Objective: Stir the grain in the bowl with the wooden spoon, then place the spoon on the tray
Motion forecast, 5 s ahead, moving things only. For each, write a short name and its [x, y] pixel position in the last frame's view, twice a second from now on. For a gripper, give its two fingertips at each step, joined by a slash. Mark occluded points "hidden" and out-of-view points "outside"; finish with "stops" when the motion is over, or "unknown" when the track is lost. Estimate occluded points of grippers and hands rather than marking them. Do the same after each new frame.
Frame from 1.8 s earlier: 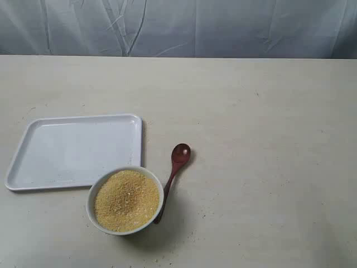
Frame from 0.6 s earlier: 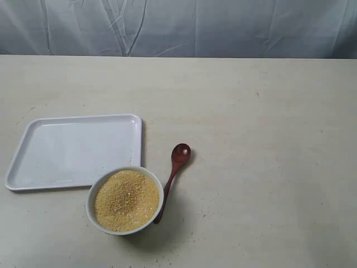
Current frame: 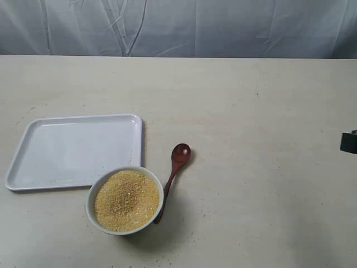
dark wooden spoon: [173, 178] [173, 178] [173, 178] [181, 179] [188, 181] [182, 157] [145, 199] [149, 204] [153, 204] [149, 196] [146, 190]
robot's right gripper: outside [292, 136]/[292, 136] [199, 151]/[199, 151] [164, 172]/[185, 174] [185, 179]/[190, 180] [176, 158]/[181, 155] [141, 203]/[144, 197] [144, 207]/[160, 180] [167, 252]/[167, 252] [184, 209]/[184, 209] [189, 193]/[189, 193]

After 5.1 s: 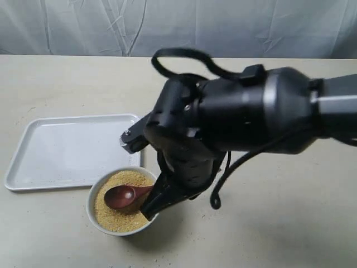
dark wooden spoon: [146, 190] [146, 190] [146, 190] [146, 190] [153, 202] [148, 175] [141, 142] [138, 165] [130, 147] [121, 163] [123, 162]
robot's right gripper: [188, 189]/[188, 189] [150, 188]/[150, 187] [194, 182]/[194, 182] [164, 166]/[177, 186] [177, 167]/[179, 171] [172, 133]/[174, 136] [131, 110]/[136, 110] [123, 138]/[128, 136] [117, 119]/[123, 118] [89, 145]/[94, 143] [99, 127]/[104, 125]

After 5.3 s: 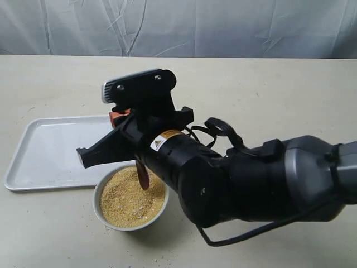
dark wooden spoon: [133, 145] [129, 160] [125, 165] [129, 149] [127, 140] [115, 147] [107, 135] [103, 121] [87, 110] [89, 144] [88, 144]
robot's right gripper: [113, 118]/[118, 116] [115, 139]/[120, 137] [97, 123]/[103, 121] [113, 110]/[118, 108] [124, 132]/[129, 130] [94, 121]/[99, 118] [91, 144]/[96, 141] [73, 99]/[78, 96] [61, 105]/[64, 103] [59, 144]/[61, 141] [56, 146]/[75, 124]

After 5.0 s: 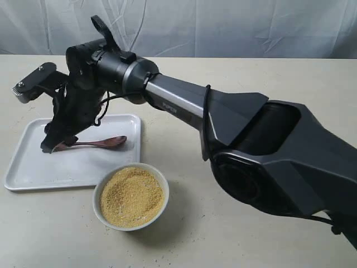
robot's right gripper: [56, 146]/[75, 124] [93, 111]/[94, 111] [275, 120]/[275, 120] outside outside outside outside outside outside stops

